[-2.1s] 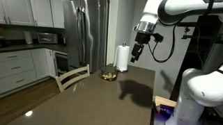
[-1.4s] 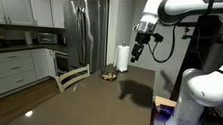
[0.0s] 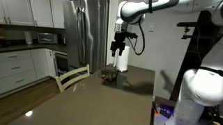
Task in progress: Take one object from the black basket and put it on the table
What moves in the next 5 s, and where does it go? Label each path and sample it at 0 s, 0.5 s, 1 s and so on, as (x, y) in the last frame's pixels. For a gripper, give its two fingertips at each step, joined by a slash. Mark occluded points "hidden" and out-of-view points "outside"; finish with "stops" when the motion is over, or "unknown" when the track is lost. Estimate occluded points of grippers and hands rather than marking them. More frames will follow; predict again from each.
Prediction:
gripper: (120, 56)/(114, 57) (119, 59)/(112, 60) (117, 60)/(110, 61) (115, 60)/(108, 61) (113, 64)/(106, 65) (115, 68)/(108, 70) (116, 71)/(109, 73) (113, 71)/(106, 73) (113, 72)/(106, 74) (113, 74)/(106, 76) (110, 76)/(107, 77)

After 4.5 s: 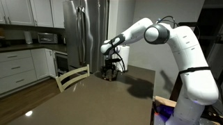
small wrapped yellow candy: (108, 76) (108, 76) (108, 76) (108, 75) (108, 74) (108, 71) (108, 69) (107, 69) (104, 79) (104, 92) (104, 99)
gripper: (113, 74)/(106, 76) (111, 76)/(107, 77) (109, 75)/(108, 76) (108, 75)/(108, 75) (108, 73)/(107, 73) (108, 71)/(108, 71) (107, 68)/(107, 68) (105, 67)/(105, 67) (102, 77)/(101, 77) (102, 89)/(102, 89) (102, 89)/(102, 92)

